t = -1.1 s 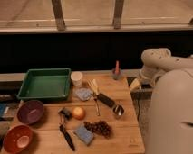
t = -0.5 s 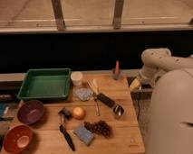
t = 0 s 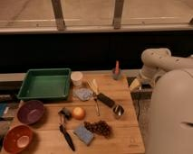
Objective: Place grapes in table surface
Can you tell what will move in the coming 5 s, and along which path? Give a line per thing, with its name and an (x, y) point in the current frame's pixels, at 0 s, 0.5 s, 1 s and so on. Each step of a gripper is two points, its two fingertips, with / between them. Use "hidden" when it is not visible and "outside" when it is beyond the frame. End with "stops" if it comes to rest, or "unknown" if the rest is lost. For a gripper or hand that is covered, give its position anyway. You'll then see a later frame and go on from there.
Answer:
robot's right gripper: (131, 91)/(148, 87) (131, 92)/(149, 87) (131, 92)/(149, 87) (127, 92)/(144, 86) (111, 102)/(126, 91) (104, 108)/(118, 95) (101, 113)/(113, 100) (94, 119)/(105, 105) (92, 126)/(102, 112) (93, 130)/(104, 117) (95, 131)/(104, 122)

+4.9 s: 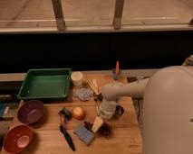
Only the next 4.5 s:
bunch of dark grapes: (100, 128) (104, 123) (108, 118) (112, 113) (115, 102) (116, 102) (115, 107) (113, 109) (110, 112) (108, 115)
robot's right gripper: (94, 131)/(104, 121) (98, 128)/(102, 125) (103, 124)/(104, 123) (106, 110)/(107, 109) (109, 97)/(110, 97) (111, 98)/(112, 97) (109, 103)/(110, 102) (107, 104)/(108, 103) (106, 106)/(107, 106) (100, 113)/(104, 110)

